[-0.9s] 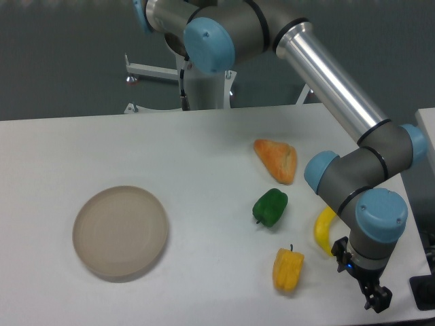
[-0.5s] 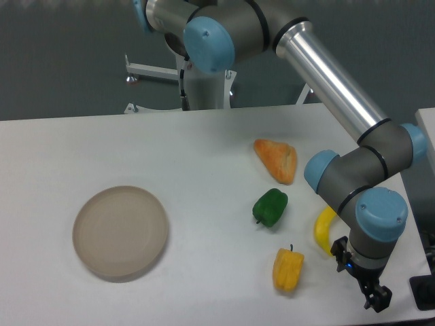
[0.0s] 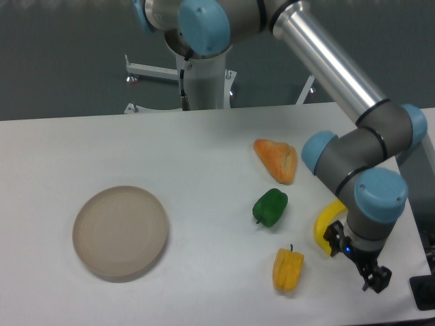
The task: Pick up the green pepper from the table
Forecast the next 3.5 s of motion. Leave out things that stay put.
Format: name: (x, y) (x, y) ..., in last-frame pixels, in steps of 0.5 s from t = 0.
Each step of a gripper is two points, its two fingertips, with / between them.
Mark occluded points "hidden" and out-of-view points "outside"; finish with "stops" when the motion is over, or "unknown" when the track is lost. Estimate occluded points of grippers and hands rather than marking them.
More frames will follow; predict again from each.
green pepper: (270, 207) (270, 207) (270, 207) (270, 207) (270, 207) (270, 208) (274, 208) (287, 211)
gripper: (365, 285)/(335, 254) (350, 238)/(314, 215) (312, 212)/(280, 192) (299, 208)/(268, 189) (290, 212)/(261, 191) (287, 213)/(263, 196) (281, 210)/(269, 202) (294, 213)/(282, 205)

